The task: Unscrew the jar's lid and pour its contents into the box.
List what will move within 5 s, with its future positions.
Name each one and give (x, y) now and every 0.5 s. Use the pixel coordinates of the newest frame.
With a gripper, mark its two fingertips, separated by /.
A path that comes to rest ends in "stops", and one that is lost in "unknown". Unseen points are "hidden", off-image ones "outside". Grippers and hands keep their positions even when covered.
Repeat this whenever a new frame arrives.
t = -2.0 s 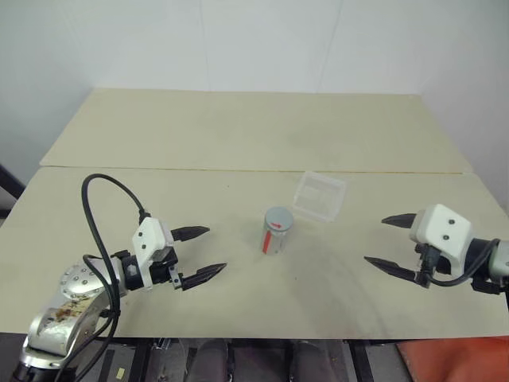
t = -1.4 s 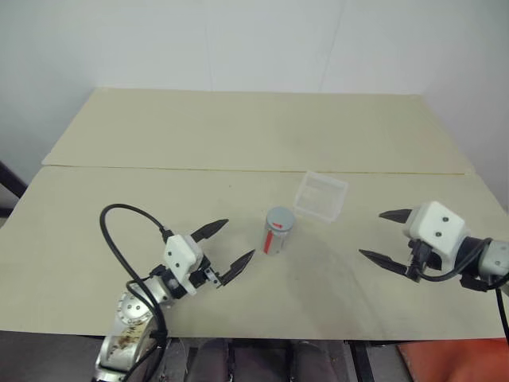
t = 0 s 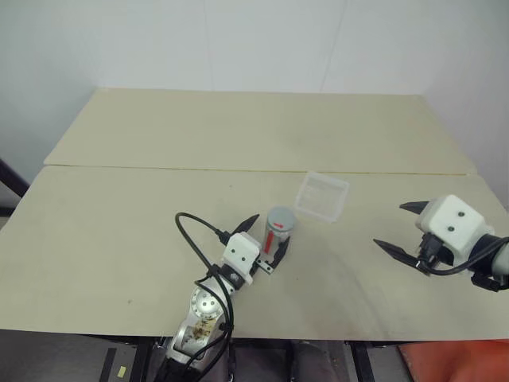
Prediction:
silver jar with red stripe: (277, 234) (277, 232) (276, 231) (274, 224) (259, 232) (224, 247) (216, 235) (230, 206) (247, 187) (255, 184) (264, 186)
grey lid with red mark: (281, 219) (279, 217) (278, 215) (279, 210) (263, 217) (226, 231) (217, 217) (231, 188) (249, 169) (257, 166) (266, 169)
left gripper: (259, 214)/(290, 236) (262, 211)/(293, 232) (262, 210)/(292, 230) (268, 212)/(286, 223) (254, 221)/(272, 230) (221, 236)/(238, 247) (213, 223)/(229, 235) (226, 194)/(242, 207) (244, 176)/(260, 189) (251, 173)/(268, 185) (260, 175)/(277, 187)
right gripper: (399, 206)/(373, 240) (404, 206)/(377, 239) (405, 205)/(378, 238) (405, 205)/(378, 238) (402, 204)/(375, 237) (400, 202)/(373, 234) (380, 191)/(354, 224) (350, 173)/(326, 208) (309, 156)/(286, 191) (281, 151)/(251, 179) (277, 150)/(244, 174)

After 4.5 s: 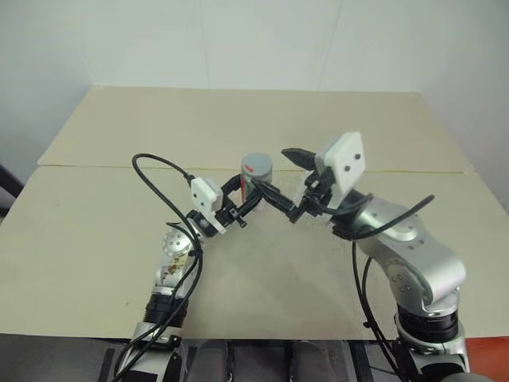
silver jar with red stripe: (255, 184) (264, 186) (264, 186) (267, 190) (274, 201) (278, 205) (275, 206) (281, 213) (279, 206) (282, 196) (283, 195)
grey lid with red mark: (257, 166) (266, 169) (266, 169) (269, 173) (276, 183) (280, 186) (277, 188) (285, 196) (284, 193) (288, 181) (289, 180)
left gripper: (251, 173)/(268, 185) (260, 175)/(277, 187) (260, 174)/(277, 187) (263, 178)/(280, 192) (271, 189)/(287, 206) (275, 192)/(292, 208) (272, 193)/(289, 209) (278, 199)/(295, 216) (277, 195)/(294, 209) (278, 185)/(295, 199) (279, 184)/(297, 198)
right gripper: (281, 151)/(251, 179) (277, 150)/(244, 174) (272, 153)/(246, 172) (270, 158)/(252, 178) (270, 167)/(263, 195) (266, 172)/(274, 202) (261, 172)/(274, 204) (307, 155)/(316, 194) (315, 139)/(282, 163) (302, 154)/(264, 171) (304, 157)/(266, 173)

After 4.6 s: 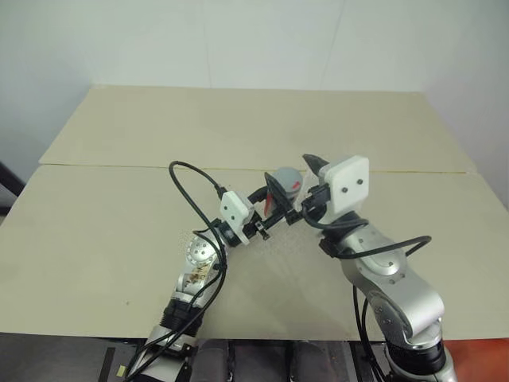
silver jar with red stripe: (282, 196) (284, 195) (286, 193) (286, 195) (284, 196) (279, 198) (279, 202) (278, 202) (285, 204) (289, 204) (290, 205)
grey lid with red mark: (287, 181) (289, 179) (292, 178) (291, 179) (289, 181) (283, 183) (283, 185) (282, 184) (289, 187) (293, 188) (295, 189)
left gripper: (278, 185)/(295, 199) (280, 183)/(297, 198) (282, 182)/(299, 197) (281, 184)/(298, 198) (279, 186)/(296, 200) (275, 188)/(291, 203) (276, 191)/(292, 207) (275, 190)/(292, 206) (281, 192)/(298, 209) (285, 191)/(303, 207) (287, 192)/(305, 209)
right gripper: (303, 155)/(265, 172) (305, 158)/(266, 173) (306, 160)/(268, 174) (299, 162)/(270, 177) (290, 165)/(269, 183) (276, 166)/(266, 192) (269, 172)/(271, 201) (265, 170)/(272, 201) (274, 167)/(281, 204) (299, 163)/(302, 203) (295, 159)/(293, 202)

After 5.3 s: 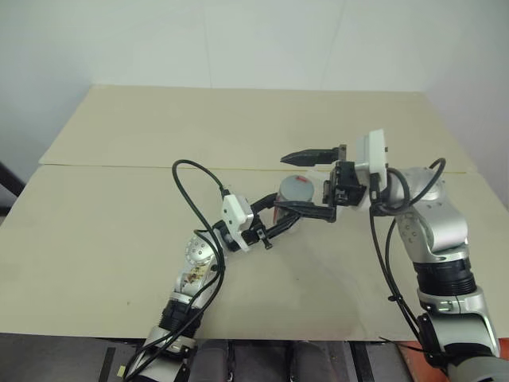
right gripper: (280, 160)/(273, 203) (294, 165)/(287, 207) (307, 170)/(300, 210) (290, 172)/(283, 212) (284, 170)/(277, 210) (297, 173)/(289, 211) (313, 177)/(306, 215) (307, 176)/(299, 214) (301, 176)/(293, 213) (298, 175)/(289, 213) (304, 179)/(296, 218)

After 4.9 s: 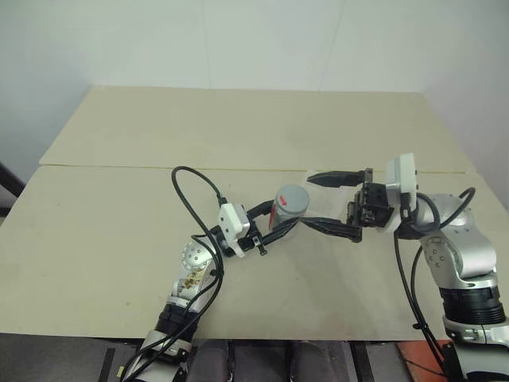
silver jar with red stripe: (287, 213) (288, 213) (289, 213) (289, 214) (289, 215) (289, 215) (280, 203) (271, 191) (275, 179) (298, 161) (322, 168)
grey lid with red mark: (292, 199) (293, 199) (293, 200) (294, 200) (295, 201) (329, 191) (362, 216) (369, 242) (369, 248) (372, 250) (373, 250)
left gripper: (285, 200)/(300, 217) (285, 200)/(301, 217) (285, 201)/(301, 219) (286, 202)/(302, 220) (287, 203)/(303, 222) (287, 204)/(303, 222) (277, 191)/(293, 207) (268, 179)/(284, 194) (273, 169)/(287, 183) (300, 156)/(309, 161) (330, 164)/(337, 164)
right gripper: (306, 180)/(299, 219) (296, 177)/(285, 214) (292, 181)/(282, 218) (292, 183)/(284, 214) (293, 185)/(285, 211) (330, 177)/(317, 196) (367, 206)/(348, 218) (376, 235)/(354, 247) (381, 230)/(355, 247) (386, 215)/(356, 238) (378, 219)/(347, 246)

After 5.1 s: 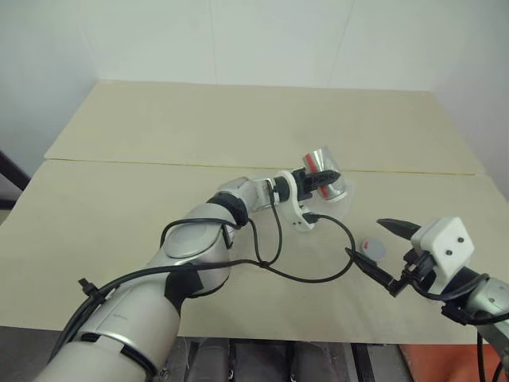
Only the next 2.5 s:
silver jar with red stripe: (325, 174) (318, 157) (278, 139) (246, 180) (246, 192) (247, 193)
left gripper: (333, 169)/(341, 174) (326, 154)/(333, 153) (272, 132)/(291, 138) (238, 170)/(258, 174) (238, 187)/(260, 194) (237, 197)/(265, 212)
right gripper: (376, 220)/(345, 248) (379, 220)/(346, 247) (373, 215)/(342, 240) (352, 211)/(326, 236) stops

